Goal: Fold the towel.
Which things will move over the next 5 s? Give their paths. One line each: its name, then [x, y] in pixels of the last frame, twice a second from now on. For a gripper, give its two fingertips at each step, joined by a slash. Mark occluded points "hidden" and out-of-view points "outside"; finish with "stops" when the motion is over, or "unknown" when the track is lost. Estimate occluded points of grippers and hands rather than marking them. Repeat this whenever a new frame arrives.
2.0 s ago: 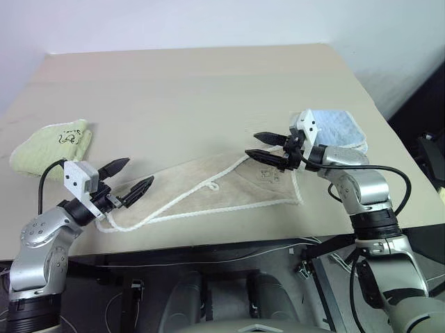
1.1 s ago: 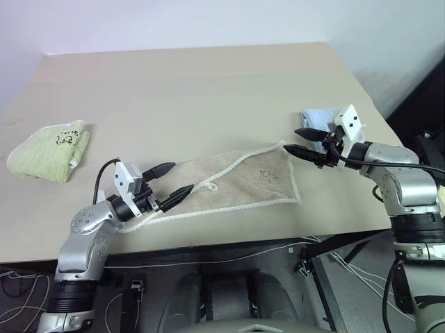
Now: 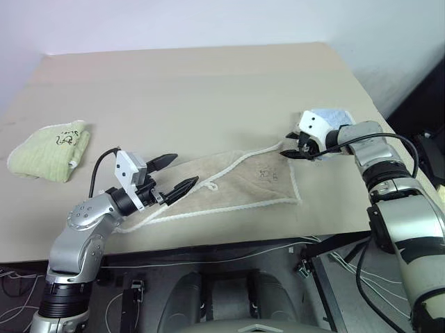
beige towel: [214, 187] [214, 186] [213, 182] [214, 150] [229, 137] [231, 140] [232, 141] [233, 141] [233, 141] [230, 127] [220, 93]
left gripper: [178, 155]/[199, 177] [170, 155]/[192, 177] [163, 160]/[184, 181] [168, 174]/[189, 196] [161, 174]/[182, 199] [175, 167]/[190, 196] [180, 174]/[188, 202] [183, 179]/[188, 201] [181, 182]/[183, 189] [163, 146]/[165, 148] [132, 79]/[133, 81]
right gripper: [286, 136]/[280, 153] [280, 135]/[276, 146] [270, 125]/[268, 129] [269, 67]/[268, 71] [298, 44]/[296, 49] [295, 58]/[294, 62] [299, 64]/[297, 68] [302, 66]/[301, 70] [302, 68]/[301, 72] [306, 66]/[305, 70] [319, 56]/[317, 60]

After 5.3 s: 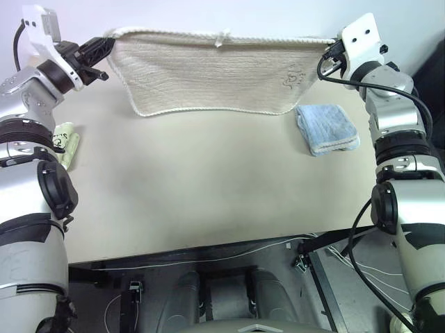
beige towel: [215, 72] [210, 109] [210, 149] [210, 180] [210, 175] [209, 169] stops
left gripper: [113, 39]/[115, 41] [105, 95]/[106, 97] [104, 157]/[105, 159] [102, 205]/[104, 206] [110, 172]/[112, 173] [115, 156]/[116, 157] [117, 152]/[122, 156] [126, 143]/[136, 152] [138, 130]/[155, 145] [177, 148]/[194, 166] [195, 161]/[211, 180]
right gripper: [326, 51]/[324, 55] [324, 102]/[322, 106] [322, 161]/[319, 166] [319, 208]/[316, 214] [313, 179]/[309, 185] [302, 157]/[299, 162] [294, 146]/[291, 153] [300, 150]/[296, 154] [313, 162]/[307, 159] [310, 180]/[300, 170] [300, 185]/[293, 173]

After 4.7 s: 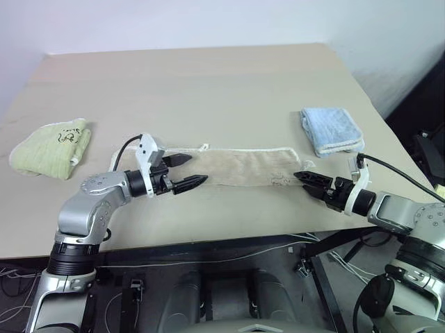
beige towel: [208, 167] [206, 167] [209, 168] [217, 168] [210, 166] [200, 166] [199, 166] [199, 167] [198, 167] stops
left gripper: [193, 157]/[209, 176] [197, 163]/[212, 182] [199, 163]/[214, 182] [197, 166]/[212, 185] [195, 170]/[211, 189] [194, 166]/[211, 185] [190, 166]/[207, 185] [187, 157]/[204, 177] [203, 145]/[214, 157] [228, 156]/[229, 158] [229, 177]/[229, 179]
right gripper: [302, 186]/[293, 173] [299, 185]/[293, 173] [300, 183]/[296, 177] [293, 174]/[290, 170] [262, 157]/[259, 154] [231, 171]/[228, 169] [225, 178]/[222, 176] [225, 178]/[221, 175] [234, 154]/[228, 159] [234, 143]/[232, 145] [238, 141]/[236, 143]

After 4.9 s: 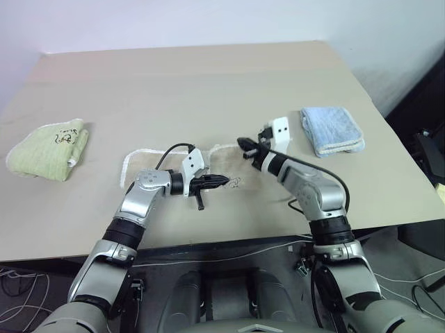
beige towel: [195, 169] [195, 169] [195, 169] [195, 169] [195, 169] [195, 169] [195, 169] [191, 166] [209, 159] [221, 161] [225, 163]
left gripper: [229, 178]/[229, 180] [228, 173]/[229, 175] [180, 153]/[192, 163] [121, 157]/[145, 160] [118, 174]/[135, 166] [124, 180]/[133, 168] [127, 178]/[133, 170] [127, 166]/[129, 163] [194, 142]/[196, 140] [232, 151]/[234, 149] [249, 157]/[252, 154]
right gripper: [238, 139]/[237, 141] [234, 148]/[233, 151] [239, 145]/[234, 152] [239, 146]/[227, 167] [239, 146]/[226, 171] [239, 145]/[227, 170] [238, 145]/[226, 169] [238, 144]/[225, 167] [273, 123]/[255, 138] [289, 127]/[269, 140] [296, 131]/[274, 144]

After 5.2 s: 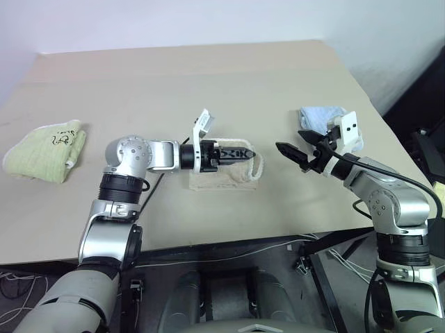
beige towel: [225, 164] [224, 164] [224, 165] [223, 166] [223, 166] [223, 166] [218, 167] [219, 165] [257, 124] [329, 86] [339, 105]
left gripper: [252, 157]/[256, 153] [225, 139]/[230, 137] [220, 156]/[221, 158] [211, 172]/[215, 177] [196, 163]/[205, 175] [180, 154]/[195, 173] [177, 155]/[194, 176] [185, 152]/[204, 173] [189, 149]/[208, 169] [199, 147]/[216, 167] [199, 151]/[217, 170]
right gripper: [298, 131]/[275, 144] [266, 130]/[254, 136] [235, 143]/[233, 144] [231, 160]/[228, 161] [242, 167]/[238, 166] [252, 175]/[247, 172] [238, 175]/[232, 172] [236, 173]/[234, 171] [269, 121]/[266, 117] [330, 87]/[329, 83] [337, 112]/[335, 107]

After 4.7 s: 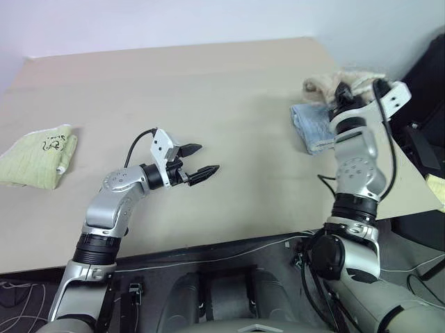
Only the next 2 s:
beige towel: [344, 88] [336, 116] [331, 118] stops
left gripper: [202, 146]/[220, 166] [197, 154]/[215, 173] [195, 158]/[212, 176] [195, 157]/[212, 176] [198, 153]/[212, 174]
right gripper: [343, 88]/[342, 83] [332, 128]/[330, 123] [329, 131]/[326, 126] [330, 135]/[319, 121] [346, 142]/[325, 128]

